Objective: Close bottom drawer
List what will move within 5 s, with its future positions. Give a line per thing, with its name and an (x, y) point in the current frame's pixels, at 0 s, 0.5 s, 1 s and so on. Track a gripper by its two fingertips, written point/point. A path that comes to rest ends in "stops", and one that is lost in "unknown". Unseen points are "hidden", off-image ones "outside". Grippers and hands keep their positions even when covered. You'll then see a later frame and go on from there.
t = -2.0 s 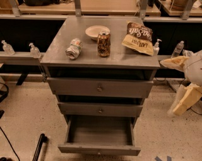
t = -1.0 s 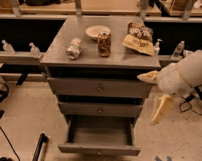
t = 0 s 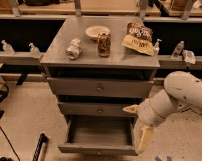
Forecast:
robot gripper with yellow fingers: (123, 109)/(138, 153) (118, 115)/(134, 155) (105, 135)/(122, 160) (105, 136)/(120, 160) (104, 141)/(110, 160) (104, 148)/(106, 155) (104, 152)/(105, 154) (102, 152)/(104, 154) (102, 153)/(103, 155) (101, 153)/(102, 155) (103, 152)/(104, 155)

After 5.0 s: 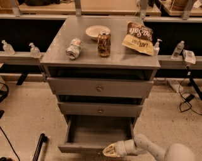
robot gripper with yellow fingers: (103, 152)/(104, 155) (102, 152)/(104, 155) (102, 154)/(104, 156) (102, 156)/(103, 158) (100, 157)/(102, 159) (99, 158)/(100, 160) (100, 159)/(101, 160) (101, 158)/(102, 160) (102, 158)/(103, 160) (104, 157)/(105, 160) (105, 157)/(106, 159)

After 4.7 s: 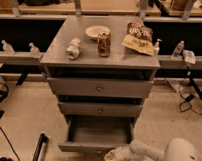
gray wooden drawer: (100, 134) (100, 133) (100, 132) (100, 130) (100, 128) (100, 126) (100, 125) (100, 124) (100, 122) (100, 121) (101, 120)
robot gripper with yellow fingers: (104, 157)/(105, 160) (105, 156)/(106, 159) (105, 155)/(106, 158) (105, 153)/(106, 156) (105, 149)/(106, 151) (105, 145)/(105, 147) (104, 143)/(105, 145) (104, 141)/(104, 143) (104, 138)/(104, 140) (104, 138)/(105, 140) (104, 134)/(105, 136)

